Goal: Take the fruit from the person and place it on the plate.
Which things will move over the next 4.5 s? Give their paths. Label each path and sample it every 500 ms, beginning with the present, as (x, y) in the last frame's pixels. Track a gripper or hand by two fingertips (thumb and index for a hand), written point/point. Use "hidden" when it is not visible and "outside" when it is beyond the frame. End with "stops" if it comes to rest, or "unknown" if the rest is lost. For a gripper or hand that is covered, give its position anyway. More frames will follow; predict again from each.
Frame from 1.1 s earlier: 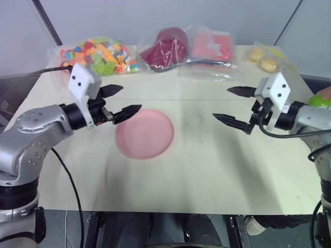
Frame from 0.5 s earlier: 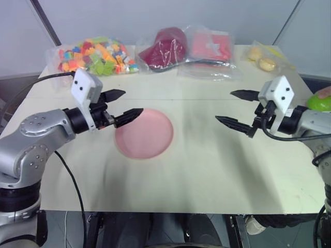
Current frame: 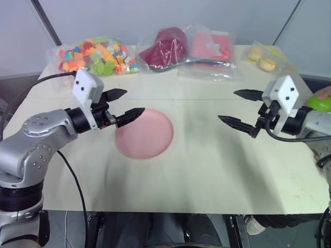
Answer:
green round fruit: (320, 106) (232, 27) (214, 21) (206, 21) (204, 21) (201, 21) (200, 20) (195, 27) (171, 69) (144, 126)
left gripper: (127, 91)/(145, 109) (130, 92)/(147, 109) (133, 91)/(151, 109) (137, 90)/(154, 109) (138, 90)/(155, 108) (137, 89)/(155, 107) (137, 88)/(154, 107) (134, 88)/(152, 106) (120, 89)/(139, 106) (100, 95)/(122, 110)
right gripper: (218, 116)/(233, 92) (219, 118)/(235, 94) (215, 88)/(236, 72) (210, 50)/(237, 44) (197, 30)/(227, 26) (187, 24)/(218, 20) (183, 22)/(213, 17) (181, 30)/(207, 24) (160, 77)/(182, 64) (136, 135)/(148, 118)
hand on the left: (318, 97)/(313, 97) (235, 11)/(216, 29) (218, 6)/(197, 32) (213, 8)/(189, 34) (210, 7)/(182, 32) (207, 9)/(179, 33) (206, 8)/(177, 33) (215, 17)/(192, 39) (263, 67)/(263, 73) (301, 103)/(292, 98)
hand on the right: (322, 144)/(315, 157) (322, 144)/(314, 157) (326, 143)/(314, 156) (330, 143)/(314, 156) (330, 142)/(311, 154) stops

